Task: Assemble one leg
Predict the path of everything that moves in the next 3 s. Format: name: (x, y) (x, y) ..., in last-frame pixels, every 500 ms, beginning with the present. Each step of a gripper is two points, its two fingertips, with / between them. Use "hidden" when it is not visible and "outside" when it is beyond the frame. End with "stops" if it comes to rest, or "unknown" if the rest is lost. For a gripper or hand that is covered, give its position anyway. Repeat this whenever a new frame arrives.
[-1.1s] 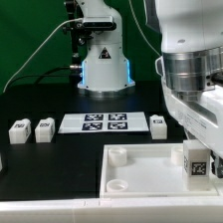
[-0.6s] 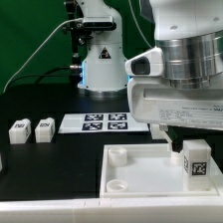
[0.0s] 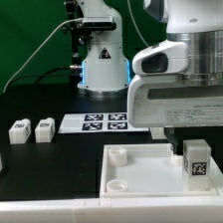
robot gripper: (179, 155)/(221, 155) (184, 153)/(215, 159) (189, 152)/(208, 163) (193, 153)/(200, 166) (195, 156)/(193, 169) (198, 152)/(195, 164) (200, 146)/(199, 159)

